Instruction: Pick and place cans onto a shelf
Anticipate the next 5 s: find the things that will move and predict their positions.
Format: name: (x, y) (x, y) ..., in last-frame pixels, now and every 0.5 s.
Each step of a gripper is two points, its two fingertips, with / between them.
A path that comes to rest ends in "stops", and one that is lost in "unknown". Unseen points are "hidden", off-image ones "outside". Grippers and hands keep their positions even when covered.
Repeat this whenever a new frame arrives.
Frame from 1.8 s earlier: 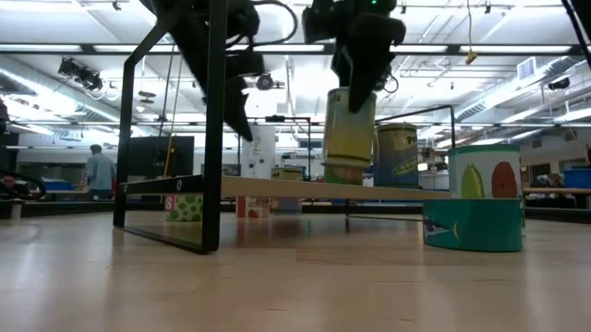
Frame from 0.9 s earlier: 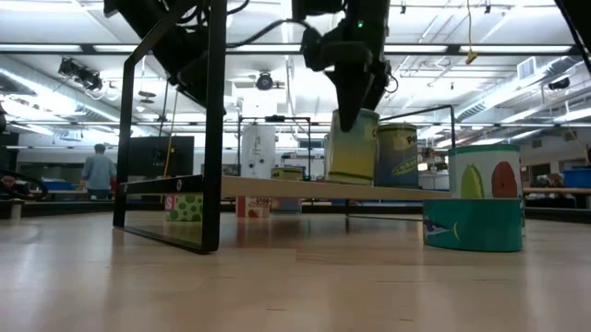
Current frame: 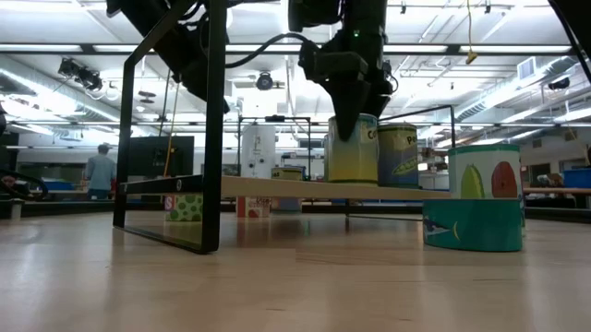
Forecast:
yellow corn can: (353, 149) (353, 149) (354, 149) (365, 150) stops
robot's left gripper: (222, 105)/(229, 111) (227, 108)/(233, 109) (226, 111)/(233, 110) (226, 111)/(233, 110) (228, 112)/(233, 112) (244, 125)/(253, 122) (272, 151)/(283, 150) (288, 150)/(303, 151) (286, 169)/(303, 169) (291, 170)/(309, 164) (290, 173)/(307, 173)
robot's right gripper: (344, 140)/(363, 141) (337, 110)/(353, 113) (322, 119)/(335, 118) (334, 128)/(345, 124) (336, 104)/(344, 99) (357, 63)/(367, 61) (375, 82)/(386, 82) (366, 80)/(375, 82) stops

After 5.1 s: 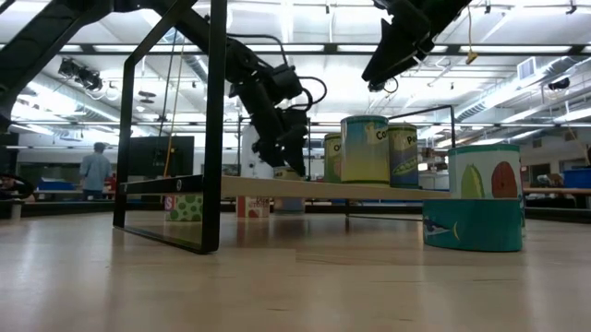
peaches can: (289, 190) (289, 170) (290, 150) (293, 140) (299, 148) (302, 149) (303, 150) (304, 150) (305, 150) (306, 150) (316, 152)
robot's left gripper: (288, 177)/(304, 177) (289, 186)/(302, 187) (290, 151)/(292, 147) (305, 136)/(293, 125) (314, 149)/(299, 145) (313, 145)/(294, 152) (311, 142)/(294, 155) (313, 145)/(295, 152) (309, 144)/(293, 150) (308, 123)/(293, 131) (320, 116)/(308, 127)
robot's right gripper: (363, 80)/(372, 84) (362, 79)/(371, 83) (370, 67)/(377, 73) (378, 61)/(384, 70) stops

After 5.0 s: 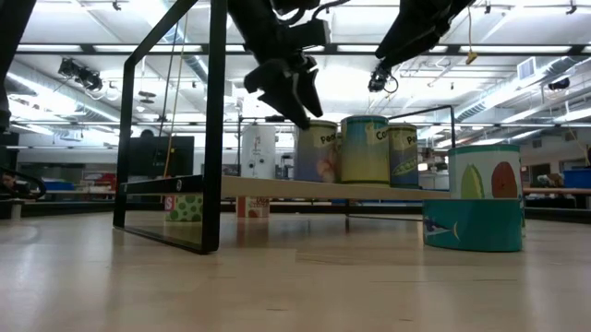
white and green vegetable can: (486, 192) (486, 192) (486, 192) (486, 192) (486, 192) (486, 192) (448, 149) (398, 112) (344, 108) (329, 145) (325, 149)
robot's left gripper: (320, 116)/(308, 127) (313, 119)/(305, 132) (299, 116)/(285, 127) (275, 105)/(267, 110) (261, 91)/(259, 91) (258, 94)/(256, 94) (257, 96)/(256, 94) (257, 91)/(257, 89) (247, 100)/(243, 99) stops
robot's right gripper: (376, 57)/(381, 67) (376, 57)/(381, 67) (379, 52)/(381, 63) (418, 62)/(404, 75) (464, 135)/(427, 134) (490, 165)/(443, 164) (494, 185)/(456, 184) (401, 98)/(376, 110) (347, 108)/(323, 111) (336, 148)/(312, 147) (333, 141)/(310, 133)

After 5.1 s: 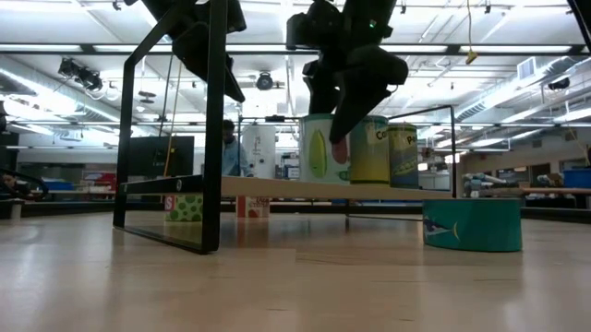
white and green vegetable can: (325, 149) (325, 149) (325, 149) (325, 149) (336, 150) stops
diced tomatoes can: (253, 197) (253, 197) (253, 197) (253, 197) (253, 197) (253, 197) (253, 197) (253, 197) (253, 197) (253, 197) (254, 180)
robot's left gripper: (244, 101)/(240, 99) (254, 106)/(250, 101) (275, 119)/(268, 109) (303, 102)/(297, 115) (314, 113)/(314, 136) (297, 104)/(294, 122) (260, 145)/(267, 147) (236, 184)/(244, 190) (241, 197)/(252, 206) (251, 204)/(265, 214) (254, 184)/(264, 190)
robot's right gripper: (333, 141)/(311, 133) (341, 113)/(320, 103) (382, 83)/(361, 76) (394, 79)/(378, 74) (393, 78)/(377, 74) (401, 76)/(384, 73) (400, 75)/(383, 72) (393, 70)/(376, 67) stops

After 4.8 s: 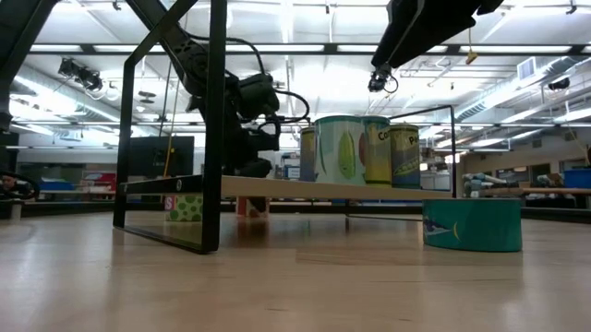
diced tomatoes can: (253, 197) (255, 145) (266, 120) (284, 128) (294, 145) (295, 154) stops
robot's left gripper: (253, 202)/(264, 209) (261, 158)/(265, 151) (275, 139)/(278, 123) (300, 142)/(303, 127) (302, 173)/(301, 166) (312, 155)/(310, 144) (303, 137)/(296, 136) (292, 109)/(280, 111) (286, 122)/(276, 125) (289, 124)/(275, 127) (296, 121)/(286, 125)
robot's right gripper: (390, 67)/(374, 65) (402, 77)/(383, 73) (398, 77)/(381, 73) (397, 76)/(379, 71) (396, 75)/(378, 70) (396, 74)/(378, 71) (400, 75)/(380, 72) (412, 71)/(389, 72) stops

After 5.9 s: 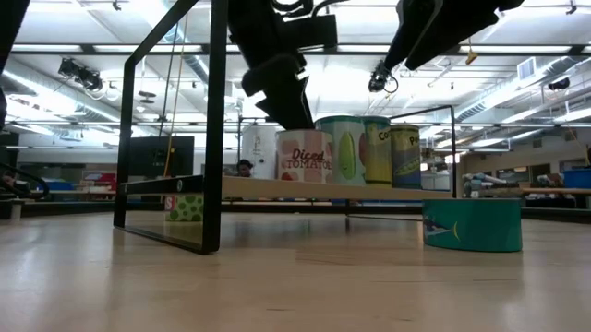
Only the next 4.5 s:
robot's left gripper: (311, 131)/(311, 144) (309, 113)/(308, 124) (268, 102)/(259, 108) (237, 129)/(232, 132) (190, 152)/(186, 153) (168, 161)/(167, 166) (143, 191)/(130, 199) (174, 202)/(161, 211) (202, 208)/(194, 218) (214, 198)/(212, 203)
robot's right gripper: (408, 69)/(386, 68) (408, 70)/(386, 68) (429, 105)/(402, 99) (442, 126)/(411, 119) (441, 121)/(409, 115) (440, 120)/(407, 113) (435, 118)/(403, 111) (426, 115)/(396, 110) stops

